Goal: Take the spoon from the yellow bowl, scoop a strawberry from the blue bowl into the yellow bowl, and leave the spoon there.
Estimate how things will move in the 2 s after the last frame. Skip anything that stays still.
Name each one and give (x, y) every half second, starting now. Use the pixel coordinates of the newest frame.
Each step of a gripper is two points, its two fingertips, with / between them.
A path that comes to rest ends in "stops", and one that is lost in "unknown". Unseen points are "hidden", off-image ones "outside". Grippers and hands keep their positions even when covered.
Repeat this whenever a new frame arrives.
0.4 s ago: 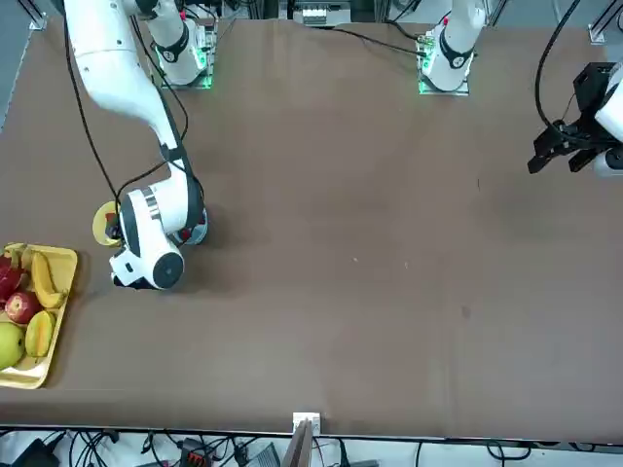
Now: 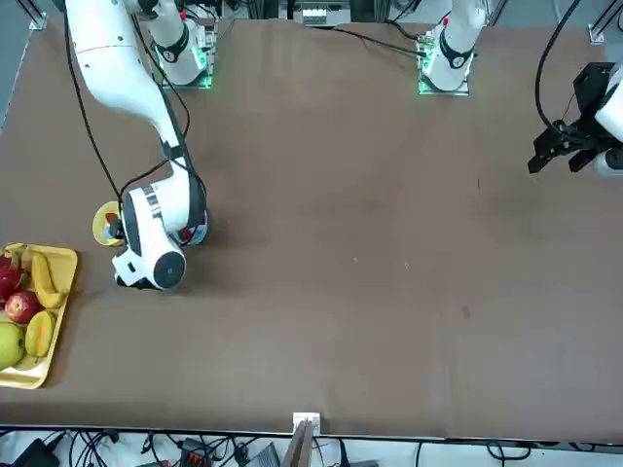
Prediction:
left gripper: (119, 232)/(142, 228) (101, 236)/(144, 233) (70, 251)/(119, 247) (25, 241)/(66, 237) (2, 236)/(39, 232)

